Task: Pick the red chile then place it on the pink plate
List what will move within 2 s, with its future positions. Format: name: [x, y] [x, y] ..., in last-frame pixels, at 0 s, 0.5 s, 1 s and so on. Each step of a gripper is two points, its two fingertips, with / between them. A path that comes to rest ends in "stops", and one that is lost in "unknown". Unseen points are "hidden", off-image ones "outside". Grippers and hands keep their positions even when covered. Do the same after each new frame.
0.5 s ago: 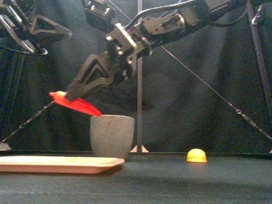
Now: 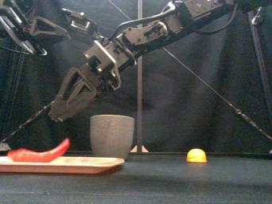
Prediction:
red chile pepper: [40, 154] [31, 156] stops
right gripper: [50, 115]/[54, 120] [103, 56]/[105, 65] [195, 11]/[189, 23] [225, 5]/[217, 17] [224, 8]/[216, 19]

